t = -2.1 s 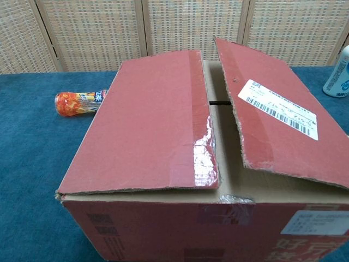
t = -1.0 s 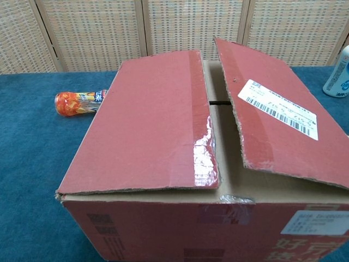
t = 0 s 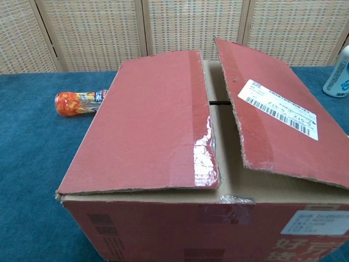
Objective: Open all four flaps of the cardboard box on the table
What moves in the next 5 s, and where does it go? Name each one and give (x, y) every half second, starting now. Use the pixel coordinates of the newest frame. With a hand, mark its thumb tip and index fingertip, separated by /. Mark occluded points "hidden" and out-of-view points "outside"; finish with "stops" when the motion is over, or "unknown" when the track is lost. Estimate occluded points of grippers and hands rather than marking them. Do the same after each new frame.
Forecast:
right robot hand: outside (281, 0)/(224, 10) (257, 11)/(207, 50) (255, 35)/(214, 70) (258, 42)/(221, 77) (265, 34)/(228, 72) (274, 21)/(237, 62) (298, 3)/(260, 39) outside outside outside

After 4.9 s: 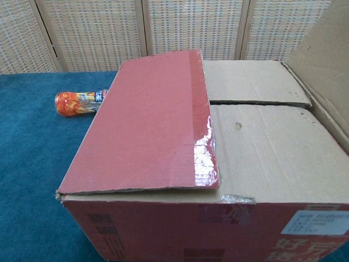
left robot hand: outside outside (0, 76)/(6, 50) (54, 65)/(98, 36) (172, 38)/(199, 49) (253, 52)/(250, 81) (248, 89)/(231, 110) (243, 90)/(209, 106) (235, 64)/(202, 80) (208, 24)/(177, 45) (166, 0)/(135, 17)

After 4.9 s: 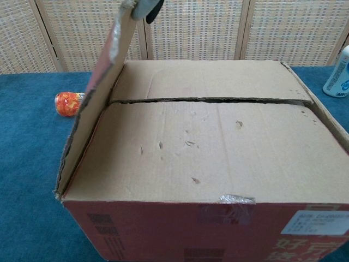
left robot hand: (166, 0)/(135, 17) outside (11, 0)/(0, 31) (37, 33)/(53, 25) (84, 78)/(125, 26) (126, 99)/(161, 42) (142, 104)/(172, 52) (145, 104)/(173, 57) (145, 105)/(173, 57) (148, 96)/(173, 43) (148, 59)/(170, 12)

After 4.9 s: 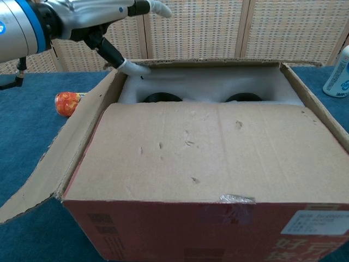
left robot hand: (148, 71)/(170, 15) (147, 10)/(172, 0) (143, 16)/(166, 0) (141, 22)/(162, 0) (149, 21)/(165, 7) (159, 8)/(160, 41) (144, 45)/(150, 72) (128, 85)/(138, 97) (125, 97)/(135, 106) (121, 56)/(137, 81) (107, 9)/(151, 49)

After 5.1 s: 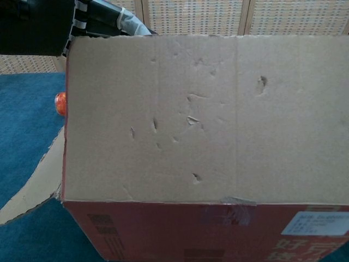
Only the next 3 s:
left robot hand: (104, 0)/(154, 43) (93, 0)/(177, 14) (33, 0)/(115, 0) (0, 0)/(53, 10) (0, 1)/(50, 49) (0, 5)/(56, 51) outside

